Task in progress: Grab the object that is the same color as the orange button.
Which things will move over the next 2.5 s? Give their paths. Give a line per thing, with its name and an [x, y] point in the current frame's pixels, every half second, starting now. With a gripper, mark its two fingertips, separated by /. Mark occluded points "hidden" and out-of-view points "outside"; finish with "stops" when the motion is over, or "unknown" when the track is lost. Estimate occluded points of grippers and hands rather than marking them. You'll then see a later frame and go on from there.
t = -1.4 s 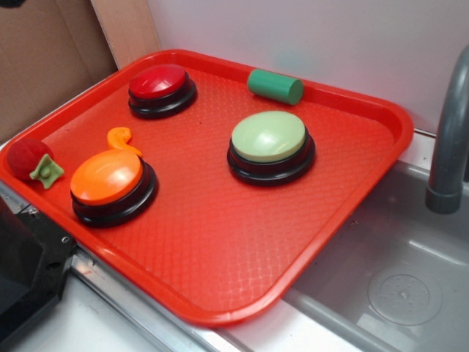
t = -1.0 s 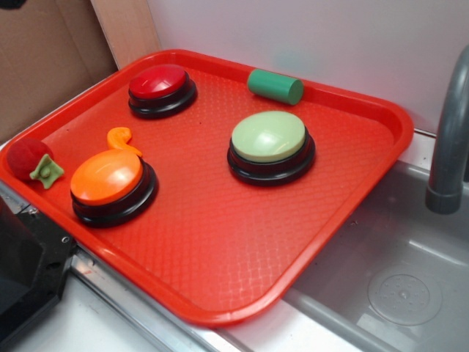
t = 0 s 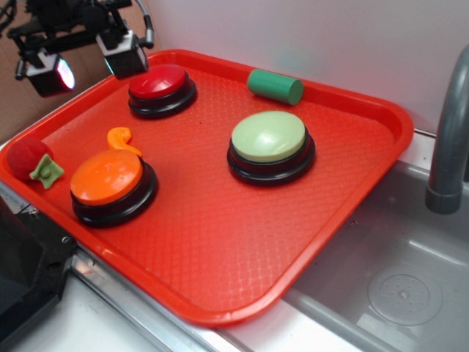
orange toy shrimp: [122, 142] [122, 142] [124, 141] [125, 139] [120, 128] [115, 118]
robot's right gripper: [78, 102]/[136, 87] [102, 141]/[156, 127] [103, 165]/[155, 152] [114, 167]/[153, 156] [116, 166]/[143, 157] [111, 148]/[136, 140]

